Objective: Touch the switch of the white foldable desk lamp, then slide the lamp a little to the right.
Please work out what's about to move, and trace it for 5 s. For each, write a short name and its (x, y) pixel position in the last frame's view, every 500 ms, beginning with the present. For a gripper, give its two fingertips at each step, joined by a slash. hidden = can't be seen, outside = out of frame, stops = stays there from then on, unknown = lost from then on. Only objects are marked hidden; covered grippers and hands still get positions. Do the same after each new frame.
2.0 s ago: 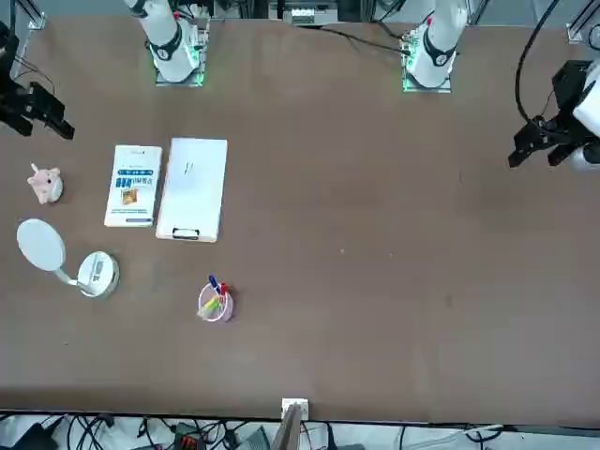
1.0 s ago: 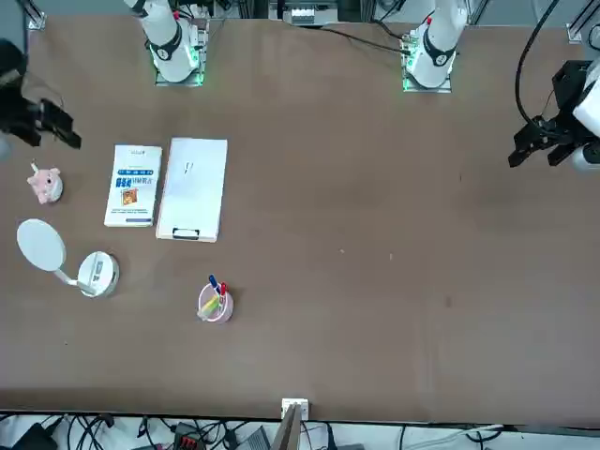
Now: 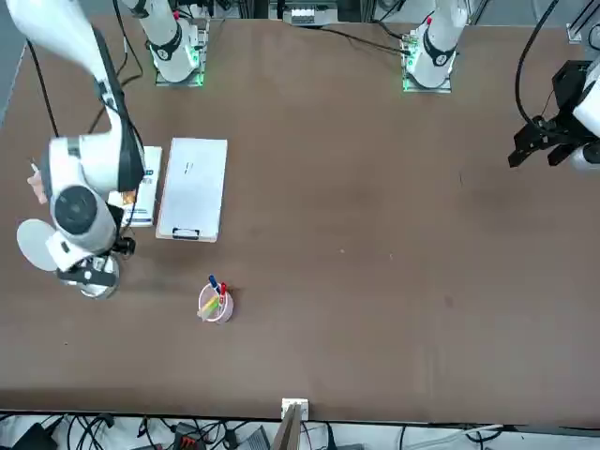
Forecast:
left gripper: (120, 251)/(111, 249) (112, 263)/(107, 262) (109, 266)/(104, 265) stops

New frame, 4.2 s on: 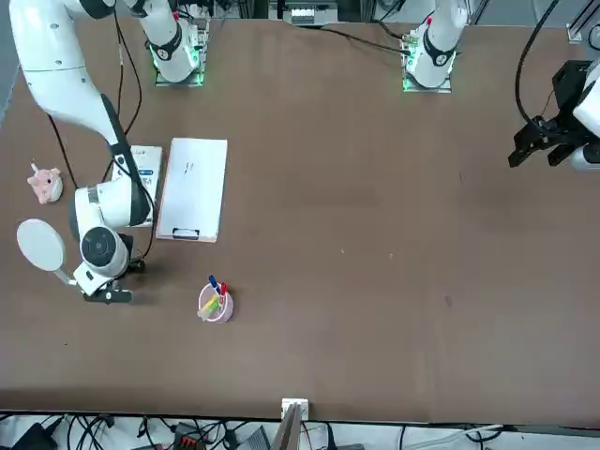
left gripper: (107, 269)/(102, 268) (106, 270)/(102, 269) (106, 270)/(101, 269) (105, 271)/(100, 270) (97, 273)/(90, 273) (101, 270)/(85, 278) (109, 264)/(83, 284) (112, 260)/(85, 289) (117, 257)/(91, 292) (119, 257)/(98, 292) (117, 257)/(99, 292)

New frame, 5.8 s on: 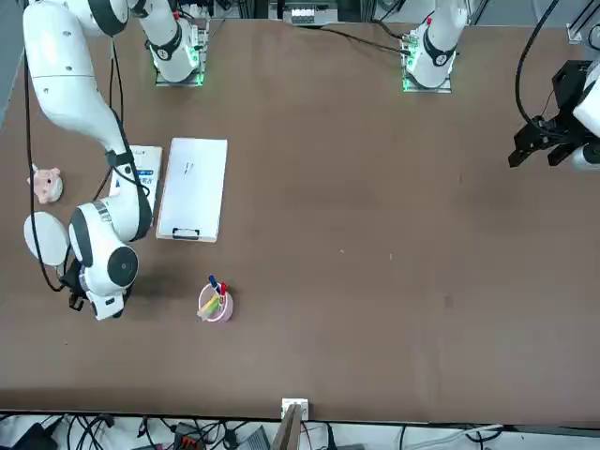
white foldable desk lamp: (74, 256) (72, 249) (60, 233) (42, 216) (57, 214) stops
left gripper: (114, 257)/(99, 292) (111, 253)/(96, 288) (97, 242)/(79, 274) (82, 233)/(54, 258) (90, 230)/(62, 256) (92, 229)/(63, 255) (95, 229)/(61, 258) (97, 236)/(62, 264) (100, 247)/(65, 272) (110, 185)/(71, 199) (97, 124)/(55, 132)

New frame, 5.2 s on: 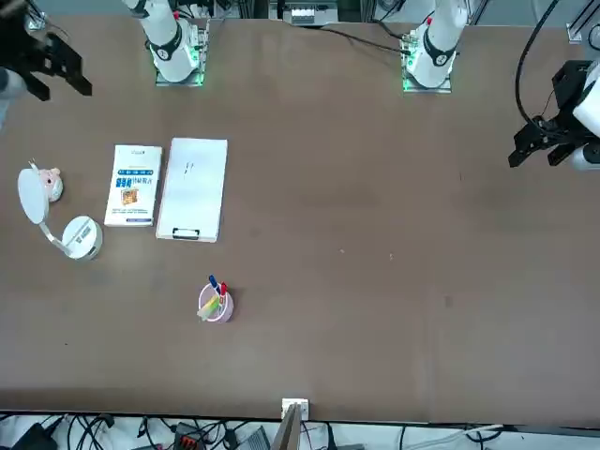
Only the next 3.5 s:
left gripper: (90, 94)/(47, 99) (72, 116)/(28, 116) (72, 142)/(29, 136) (87, 139)/(45, 133) (86, 128)/(43, 120) (84, 131)/(43, 122) (82, 140)/(42, 130) (81, 144)/(42, 134)

